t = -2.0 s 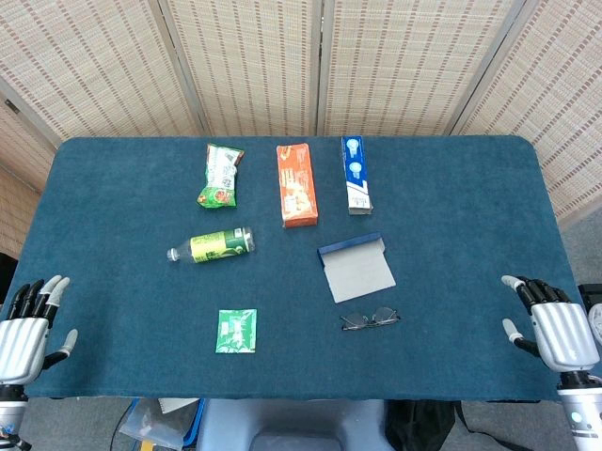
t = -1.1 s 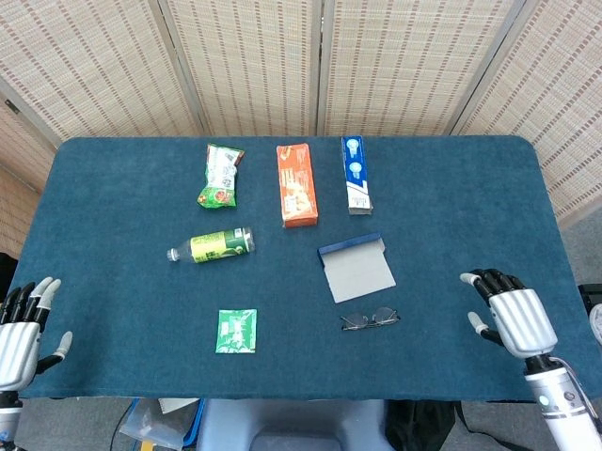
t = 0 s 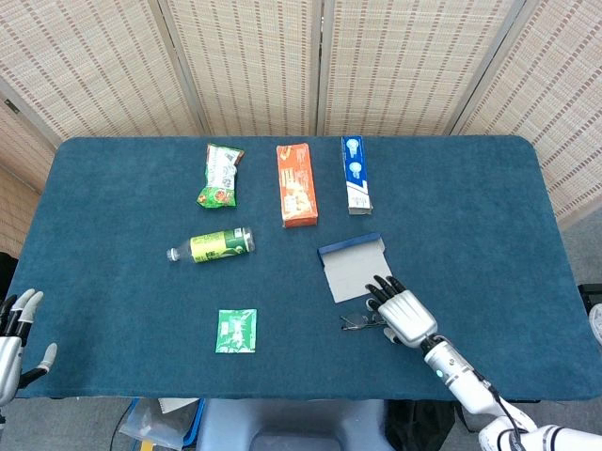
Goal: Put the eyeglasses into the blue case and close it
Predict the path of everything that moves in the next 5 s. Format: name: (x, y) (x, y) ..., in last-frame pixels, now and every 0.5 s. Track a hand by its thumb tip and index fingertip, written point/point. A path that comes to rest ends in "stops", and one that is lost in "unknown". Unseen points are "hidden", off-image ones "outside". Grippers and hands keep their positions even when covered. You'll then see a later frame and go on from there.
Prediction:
wire-rimmed eyeglasses: (371, 319) (371, 319) (371, 319) (373, 305) (365, 276) (358, 267) (356, 264) (356, 265) (351, 259) (350, 253) (349, 251)
left robot hand: (54, 345)/(41, 293) (60, 345)/(47, 292) (60, 346)/(47, 294) (62, 344)/(50, 293) (63, 345)/(50, 293) (64, 346)/(52, 294) (65, 347)/(54, 295) (65, 349)/(54, 296) (57, 351)/(46, 300) stops
right robot hand: (386, 331)/(369, 304) (371, 327)/(356, 304) (366, 323)/(354, 303) (367, 308)/(358, 289) (366, 280)/(353, 258) (358, 270)/(344, 249) (367, 280)/(336, 230) (371, 279)/(341, 226) (358, 264)/(331, 214) (349, 256)/(322, 207) (351, 259)/(323, 208)

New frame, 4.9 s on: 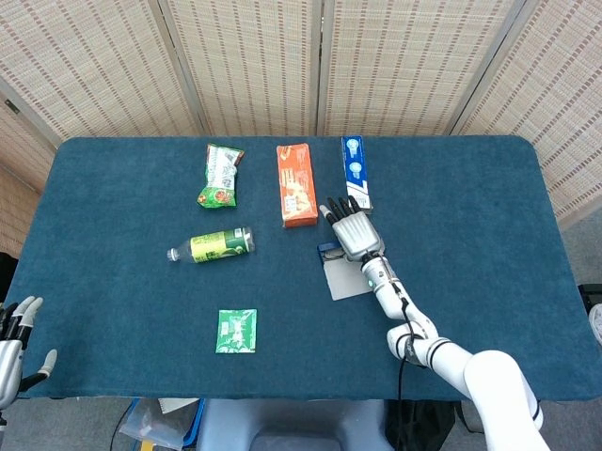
wire-rimmed eyeglasses: (349, 251) (349, 251) (349, 251) (349, 251) (349, 251) (346, 249) (339, 242) (339, 242) (339, 242) (338, 242) (345, 253)
blue glasses case: (356, 266) (356, 266) (356, 266) (356, 266) (356, 266) (353, 264) (344, 256) (342, 252) (341, 250) (341, 249) (348, 260)
left robot hand: (54, 351)/(41, 299) (60, 347)/(48, 295) (67, 346)/(56, 294) (68, 347)/(58, 295) (70, 348)/(60, 295) (69, 349)/(58, 296) (68, 350)/(57, 298) (69, 350)/(58, 298) (67, 350)/(56, 299) (70, 349)/(60, 297) (74, 349)/(64, 297)
right robot hand: (349, 256)/(321, 207) (360, 268)/(330, 214) (384, 282)/(359, 233) (390, 288)/(366, 242) (390, 289)/(365, 243) (388, 288)/(359, 242) (379, 275)/(356, 238) (368, 269)/(343, 230) (361, 268)/(350, 244) (361, 267)/(352, 246) (370, 278)/(363, 258)

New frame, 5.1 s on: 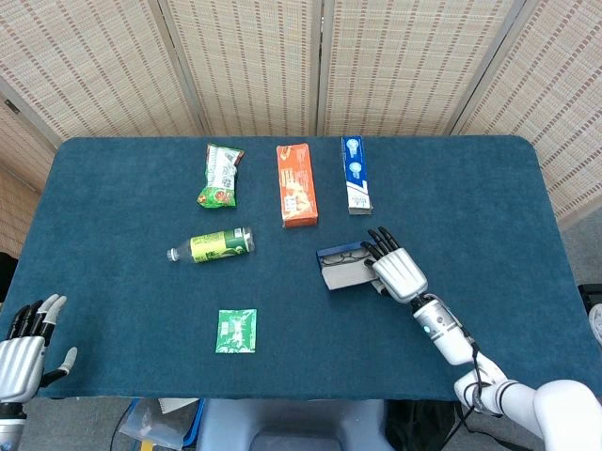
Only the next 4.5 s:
wire-rimmed eyeglasses: (348, 256) (366, 278) (367, 280) hidden hidden hidden hidden hidden hidden hidden
blue glasses case: (351, 264) (368, 281) (368, 280) (368, 277) stops
left robot hand: (74, 349)/(65, 297) (76, 349)/(66, 297) (73, 351)/(63, 299) (70, 353)/(60, 301) (69, 353)/(59, 302) (71, 353)/(61, 301) (66, 355)/(55, 303) (68, 353)/(56, 302) (72, 345)/(62, 293) (87, 334)/(77, 282)
right robot hand: (373, 282)/(366, 262) (393, 294)/(386, 273) (392, 287)/(384, 268) (381, 273)/(361, 236) (380, 268)/(358, 228) (387, 281)/(367, 245) (379, 288)/(360, 256) (373, 287)/(358, 256) (397, 281)/(380, 225) (486, 309)/(483, 259)

